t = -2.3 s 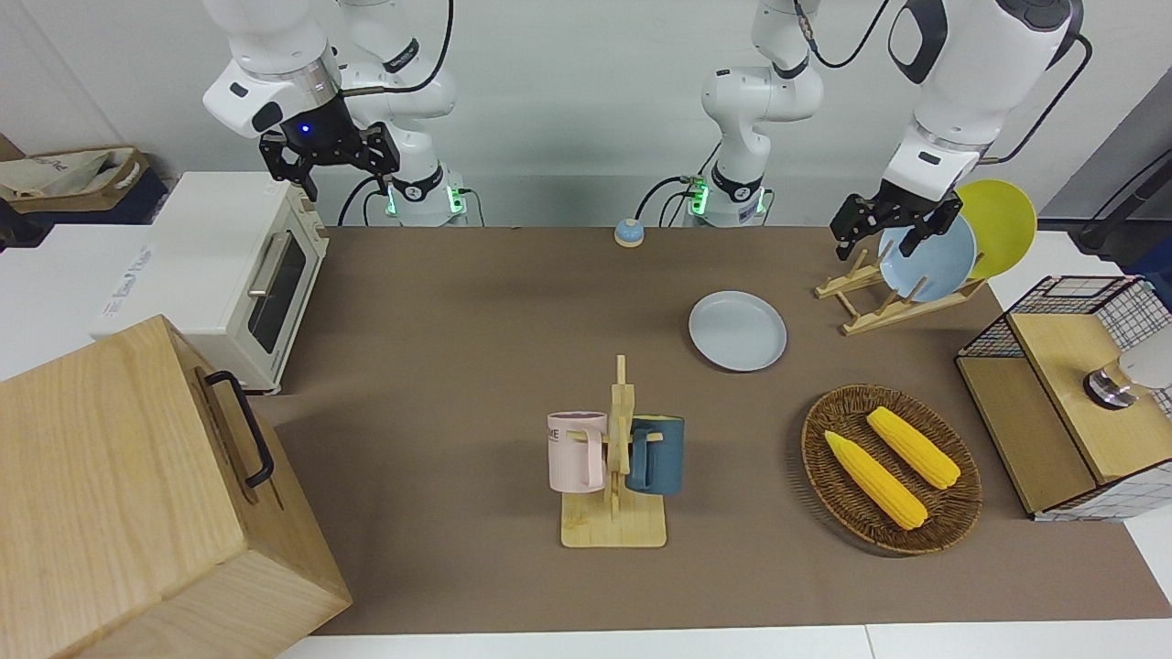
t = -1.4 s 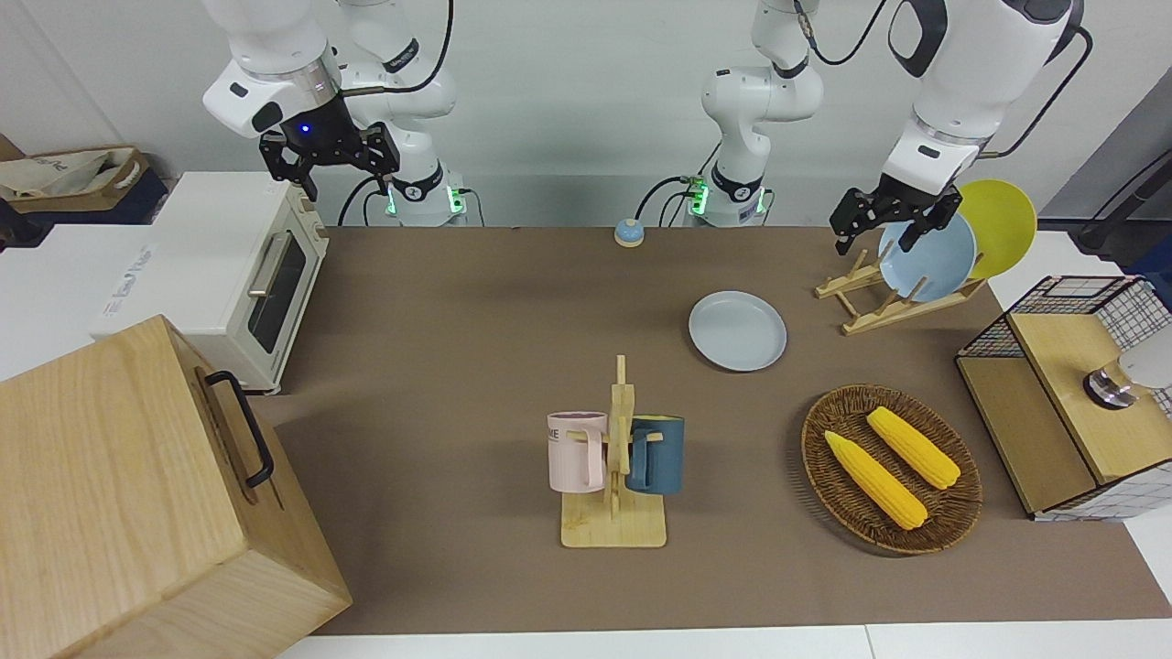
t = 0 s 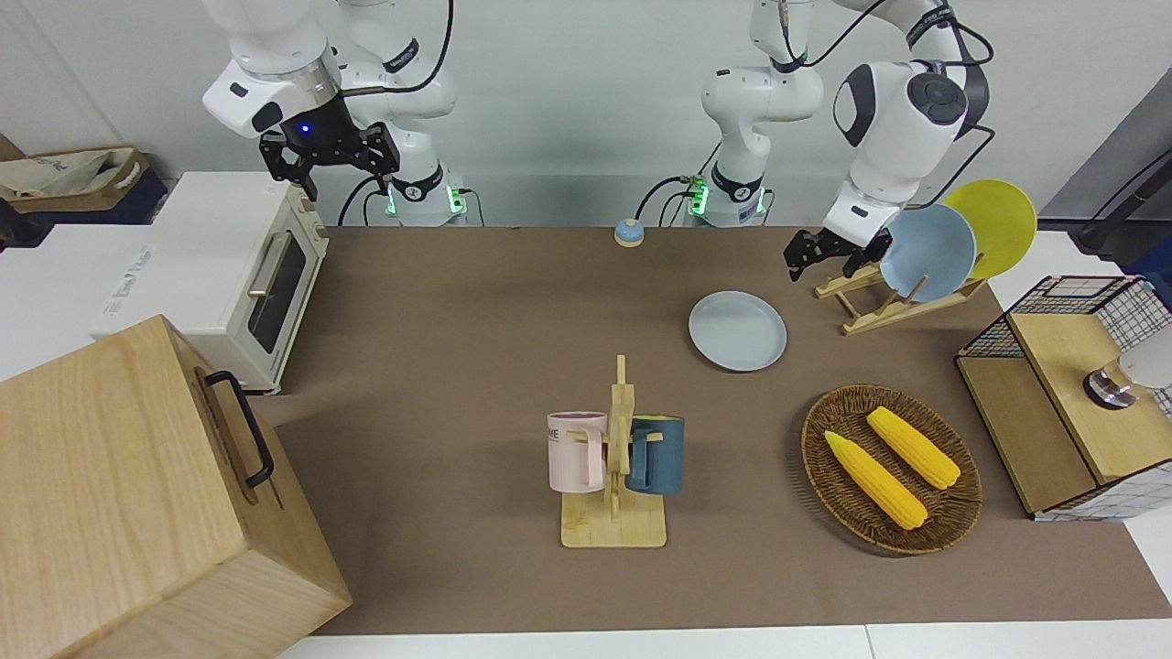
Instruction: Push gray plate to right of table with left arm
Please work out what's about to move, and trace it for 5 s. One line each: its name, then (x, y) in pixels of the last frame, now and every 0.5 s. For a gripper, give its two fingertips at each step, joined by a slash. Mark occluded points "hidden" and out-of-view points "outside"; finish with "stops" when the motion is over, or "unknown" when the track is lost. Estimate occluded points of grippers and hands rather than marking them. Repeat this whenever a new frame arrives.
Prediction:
gray plate: (738, 329) (738, 329) (738, 329) (738, 329) (738, 329) (738, 329) (738, 329) (736, 329) (736, 329) (735, 329) (707, 329)
right gripper: (793, 280)/(848, 276) (780, 293)/(832, 289) (771, 305)/(818, 301) (765, 315)/(811, 311) (762, 319)/(808, 316) (758, 324)/(803, 320) (762, 326)/(793, 324) (771, 327)/(782, 326) (773, 328)/(780, 326) (773, 328)/(779, 326) (744, 328)/(749, 326)

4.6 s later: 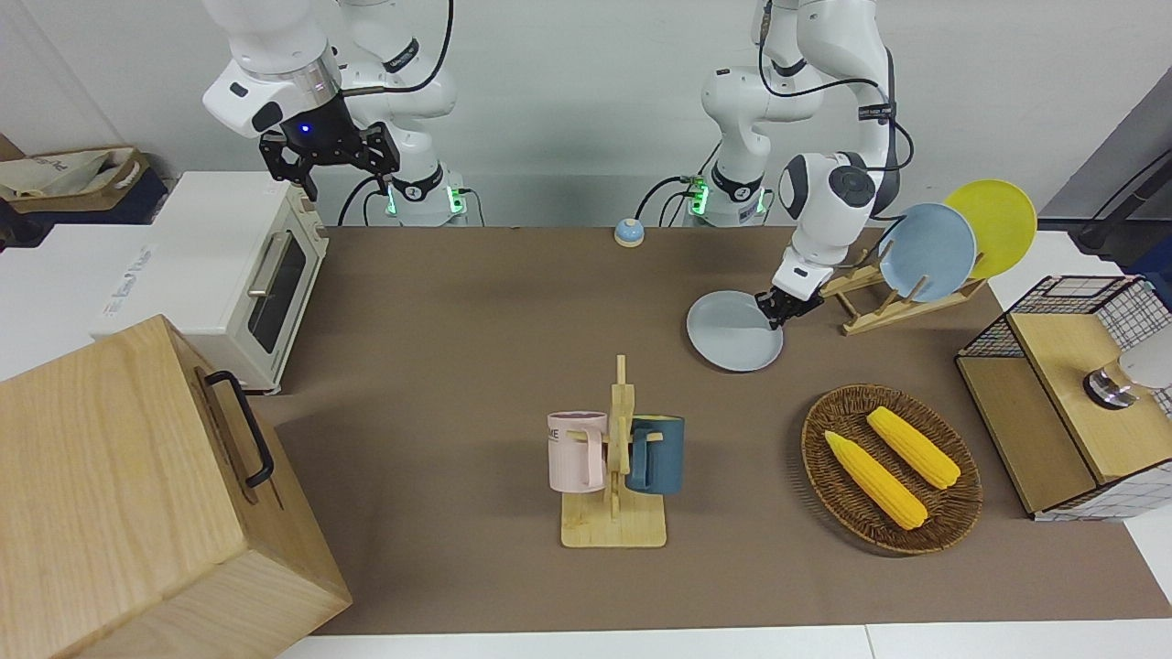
gray plate: (734, 329) (703, 329) (682, 329) (647, 326) (615, 325) (587, 326) (559, 327) (531, 326) (522, 328) (519, 328) (512, 326)
right gripper: (773, 328)/(778, 326) (740, 327)/(746, 325) (721, 325)/(726, 324) (685, 322)/(690, 320) (654, 320)/(659, 318) (626, 319)/(632, 317) (599, 319)/(604, 317) (570, 317)/(577, 315) (562, 318)/(567, 317) (560, 318)/(565, 317) (552, 318)/(557, 317)

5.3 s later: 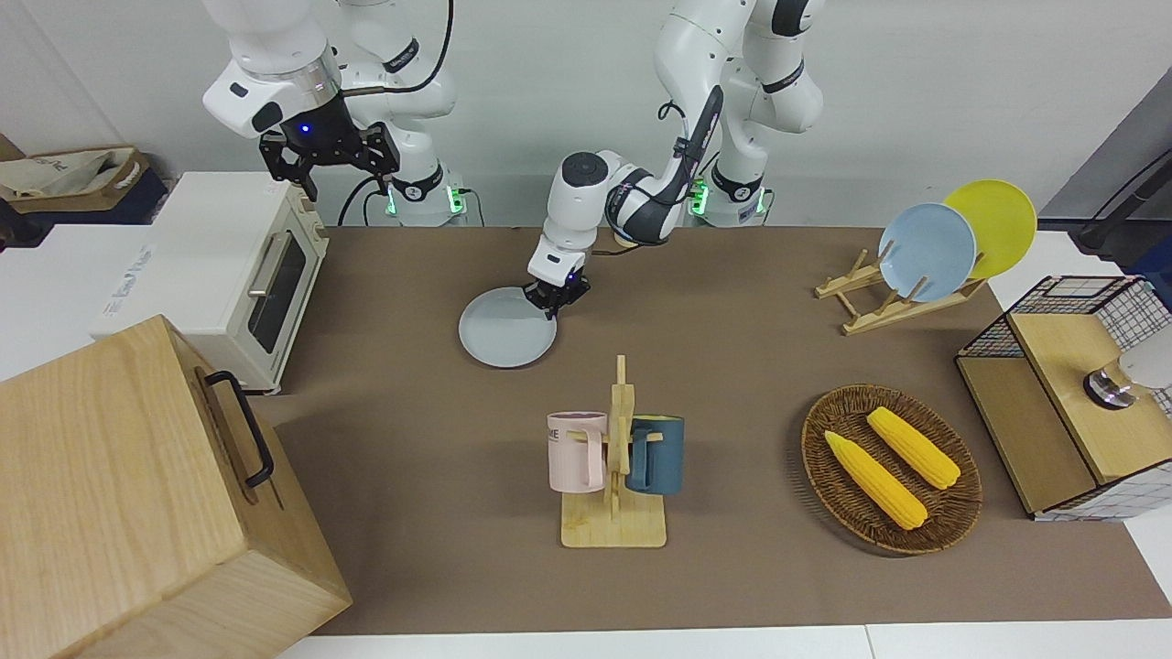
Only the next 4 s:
right gripper: (548, 318)/(553, 317) (534, 322)/(574, 317) (557, 327)/(602, 321) (588, 326)/(636, 320) (637, 316)/(687, 312) (718, 296)/(769, 296) (767, 280)/(821, 285) (819, 259)/(875, 263) (842, 240)/(903, 242)

